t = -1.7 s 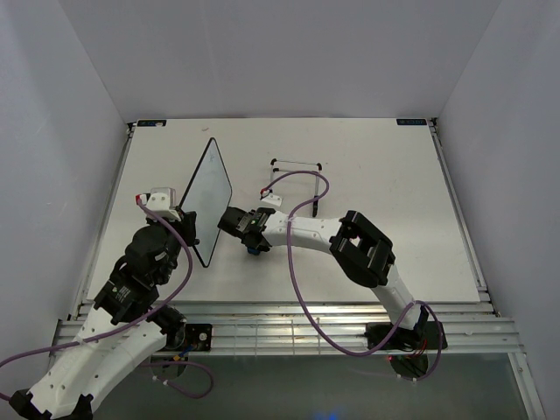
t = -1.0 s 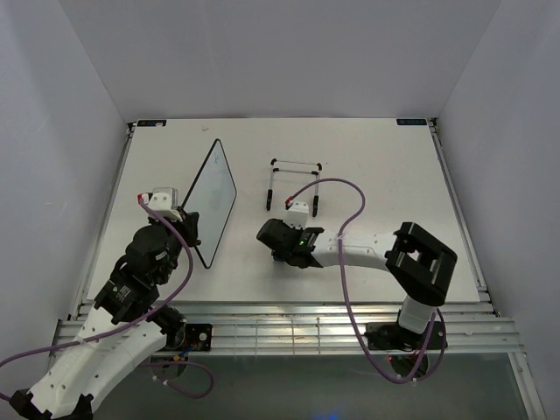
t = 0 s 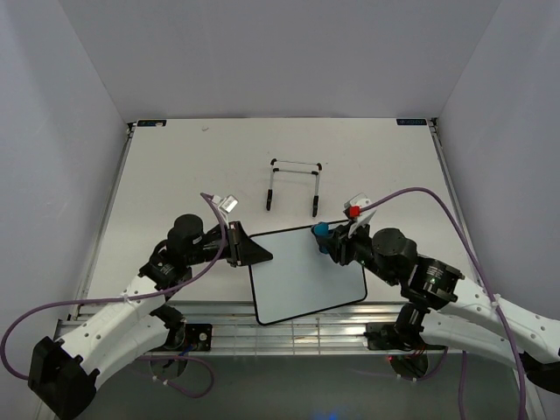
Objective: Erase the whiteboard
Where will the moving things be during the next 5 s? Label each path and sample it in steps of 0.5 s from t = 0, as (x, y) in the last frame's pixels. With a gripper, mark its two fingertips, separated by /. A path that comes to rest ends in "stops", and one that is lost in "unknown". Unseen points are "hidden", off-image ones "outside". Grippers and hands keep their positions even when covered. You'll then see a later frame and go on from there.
black-framed whiteboard: (307, 272) (307, 272) (306, 273) (306, 272) (305, 271) (304, 269) (304, 269) (304, 266) (291, 246) (275, 229) (284, 196)
blue bone-shaped eraser: (322, 238) (334, 238) (347, 235) (342, 235) (338, 233) (343, 229) (342, 228) (367, 230) (370, 237) (366, 247) (366, 247)
robot's left gripper: (272, 255)/(272, 255) (270, 258)/(270, 258) (269, 258)/(269, 258) (269, 258)/(269, 258) (270, 255)/(270, 256) (269, 256)/(270, 256) (269, 253)/(269, 253) (269, 256)/(270, 256) (250, 228)/(250, 228) (250, 221)/(250, 221) (249, 195)/(250, 196)
robot's right gripper: (319, 236)/(326, 232) (329, 237)/(336, 233) (349, 230)/(356, 228) (336, 234)/(342, 231) (343, 226)/(350, 224) (337, 229)/(344, 227) (339, 218)/(346, 217) (360, 226)/(367, 226) (375, 234)/(383, 235) (365, 238)/(380, 240) (363, 226)/(381, 227)

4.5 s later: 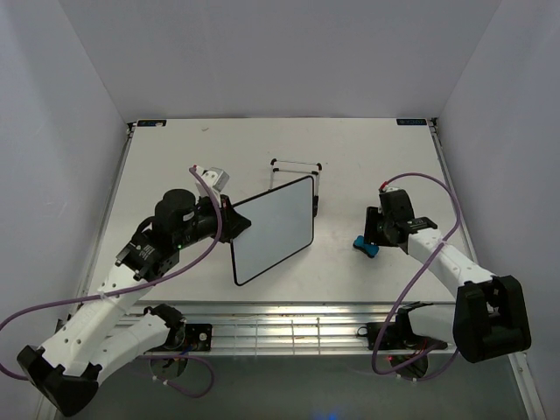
black-framed whiteboard: (275, 229) (284, 196) (294, 163) (291, 158) (293, 166) (294, 170) stops
robot's left gripper: (249, 221)/(250, 221) (249, 195)/(250, 196) (263, 154)/(264, 155) (258, 145)/(258, 146) (262, 152)/(262, 152) (263, 148)/(263, 149) (263, 155)/(263, 155) (263, 154)/(262, 158) (263, 159)/(262, 168) (254, 155)/(260, 165) (221, 131)/(240, 135)
robot's right gripper: (365, 238)/(380, 240) (363, 226)/(381, 227) (356, 238)/(382, 236) (355, 244)/(379, 239) (356, 243)/(380, 237) (354, 244)/(378, 237) (352, 245)/(375, 238) (352, 245)/(374, 238) (350, 245)/(372, 238) (351, 245)/(374, 238) (358, 241)/(384, 237)

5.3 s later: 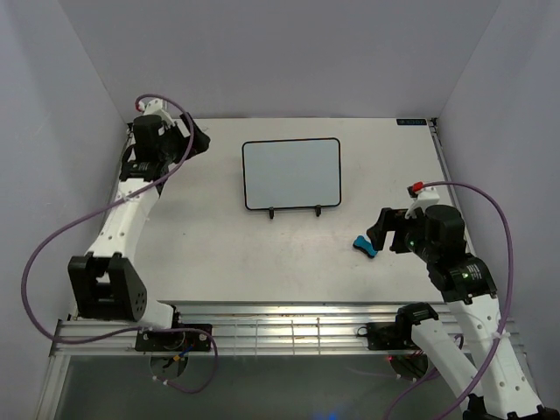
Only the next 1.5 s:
robot's left gripper: (184, 148)/(209, 139) (156, 191)/(186, 184) (141, 219)/(174, 212) (142, 220)/(175, 214)
robot's right gripper: (368, 231)/(397, 229) (397, 215)/(432, 214) (409, 226)/(445, 227) (413, 228)/(449, 230)

